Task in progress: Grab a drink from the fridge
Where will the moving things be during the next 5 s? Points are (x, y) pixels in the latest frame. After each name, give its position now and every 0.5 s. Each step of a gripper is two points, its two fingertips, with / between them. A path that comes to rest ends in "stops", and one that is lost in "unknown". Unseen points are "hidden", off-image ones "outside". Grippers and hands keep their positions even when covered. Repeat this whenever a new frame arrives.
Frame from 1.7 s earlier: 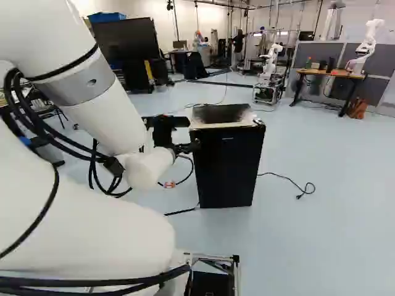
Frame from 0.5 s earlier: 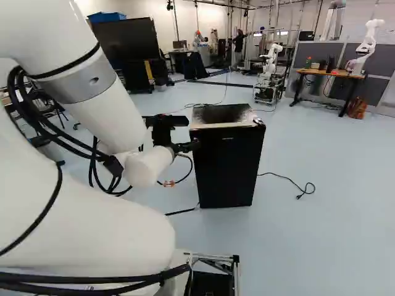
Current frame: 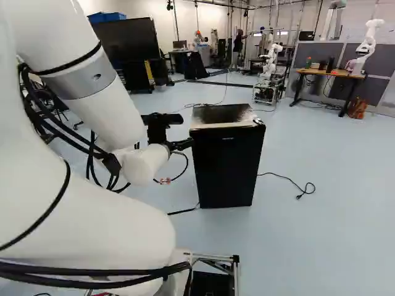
black gripper with orange fingertips: (194, 140)/(167, 135) (189, 139)/(162, 134) (184, 138)/(157, 133) (181, 139)/(154, 133) (179, 141)/(152, 135) (180, 143)/(156, 136) (184, 146)/(164, 137) (189, 148)/(173, 138) (192, 148)/(178, 136) (194, 146)/(181, 134) (198, 146)/(185, 133)

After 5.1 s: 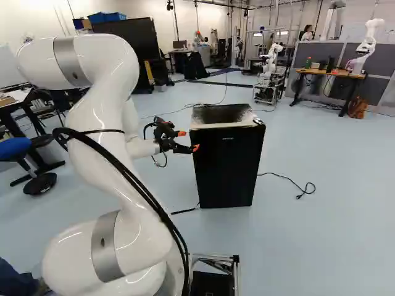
black mini fridge door: (226, 168) (226, 168) (228, 172) (229, 176) (231, 179) (232, 180) (235, 183) (242, 188) (251, 192) (259, 194) (267, 194)
black gripper with orange fingertips: (199, 146)/(186, 133) (204, 147)/(191, 133) (207, 152)/(195, 138) (210, 157)/(198, 143) (212, 163)/(200, 148) (218, 167)/(205, 149) (228, 175)/(216, 154) (239, 188)/(232, 163) (250, 204)/(248, 173) (262, 211)/(265, 177) (275, 210)/(282, 177)

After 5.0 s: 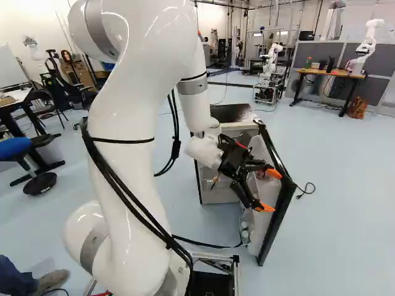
black mini fridge door: (267, 194) (275, 194) (281, 193) (285, 192) stops
black gripper with orange fingertips: (275, 210)/(282, 177) (287, 207)/(297, 175) (297, 203)/(309, 172) (301, 197)/(313, 167) (303, 196)/(308, 165) (302, 191)/(298, 160) (297, 181)/(282, 153) (283, 172)/(262, 148) (267, 162)/(244, 143) (254, 158)/(230, 144) (241, 155)/(217, 147)

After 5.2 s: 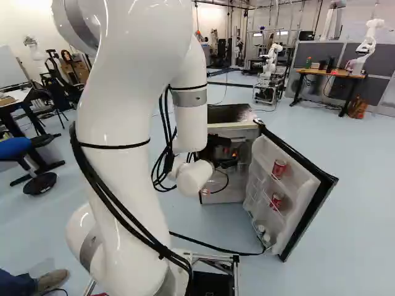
black gripper with orange fingertips: (236, 154)/(212, 148) (231, 156)/(207, 151) (230, 160)/(206, 155) (230, 162)/(207, 157) (230, 164)/(208, 159) (231, 164)/(209, 160) (233, 165)/(211, 161) (236, 166)/(214, 162) (237, 167)/(217, 162) (239, 166)/(219, 162) (241, 164)/(222, 160)

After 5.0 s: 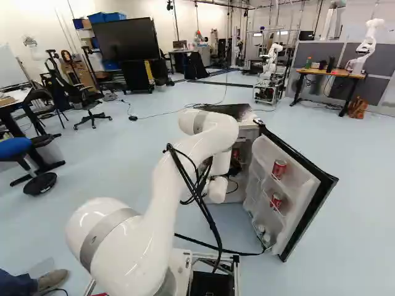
black gripper with orange fingertips: (241, 164)/(222, 160) (241, 162)/(223, 158) (243, 160)/(225, 157) (243, 159)/(227, 156) (244, 158)/(228, 155) (244, 158)/(228, 155) (244, 157)/(228, 154) (243, 156)/(229, 154) (239, 156)/(231, 155) stops

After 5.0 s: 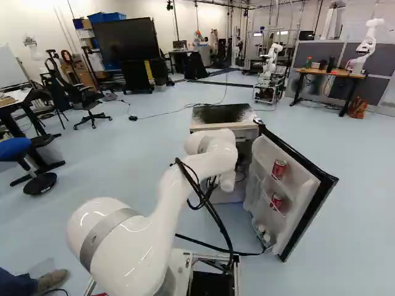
red soda can: hidden hidden hidden hidden (229, 158) (225, 157) (223, 156) (221, 154) (219, 150) (218, 145) (217, 140)
black gripper with orange fingertips: (239, 154)/(231, 152) (239, 156)/(230, 155) (238, 157)/(229, 155) (237, 157)/(228, 156) (234, 158)/(224, 157) (230, 157)/(220, 156) (228, 155)/(217, 153) (226, 153)/(215, 151) (225, 149)/(214, 147) (224, 144)/(213, 142) (223, 139)/(212, 137)

